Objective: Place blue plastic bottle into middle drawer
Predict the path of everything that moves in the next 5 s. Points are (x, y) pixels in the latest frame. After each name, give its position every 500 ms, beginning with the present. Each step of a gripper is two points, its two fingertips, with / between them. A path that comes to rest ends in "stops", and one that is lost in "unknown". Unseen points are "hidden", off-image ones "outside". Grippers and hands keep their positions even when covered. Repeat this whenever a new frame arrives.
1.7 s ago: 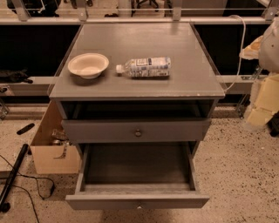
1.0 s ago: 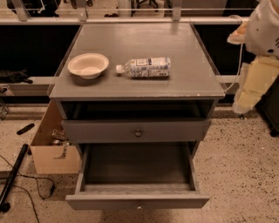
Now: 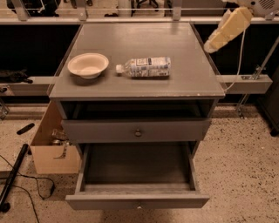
robot gripper with yellow fingers: (208, 50)/(209, 42) (198, 51)/(200, 42) (188, 53)/(190, 43) (178, 57)/(180, 47) (175, 66)/(178, 57) (174, 70)/(175, 61) (165, 68)/(166, 60) (158, 67)/(159, 58) (157, 69)/(158, 59) stops

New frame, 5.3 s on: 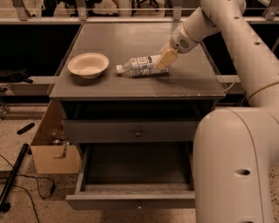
clear plastic bottle with blue label: (144, 66) (144, 65) (143, 65) (147, 66) (155, 64) (164, 61) (163, 59) (169, 75) (167, 95) (163, 117) (164, 137)
robot gripper with yellow fingers: (156, 68)/(157, 58) (156, 68)/(157, 58) (156, 68)/(156, 58) (160, 68)/(160, 58) (168, 67)/(170, 56) (179, 66)/(182, 53) (179, 67)/(186, 49) (185, 82)/(193, 65) (182, 103)/(190, 87) (176, 127)/(184, 111) (174, 149)/(182, 133)

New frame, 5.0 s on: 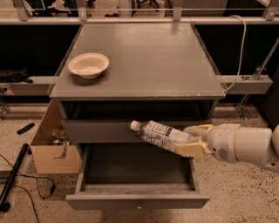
clear plastic bottle with blue label: (164, 137) (162, 144) (157, 158) (152, 173) (150, 177) (150, 177) (151, 180) (148, 174) (147, 170) (147, 168) (147, 167)
robot gripper with yellow fingers: (174, 149)/(182, 133) (172, 154)/(180, 139) (166, 166)/(173, 152) (160, 180)/(167, 166) (158, 182)/(164, 170) (156, 182)/(163, 171) (157, 183)/(163, 173) (154, 178)/(160, 168) (153, 174)/(159, 164) (152, 172)/(159, 162) (151, 172)/(160, 160)

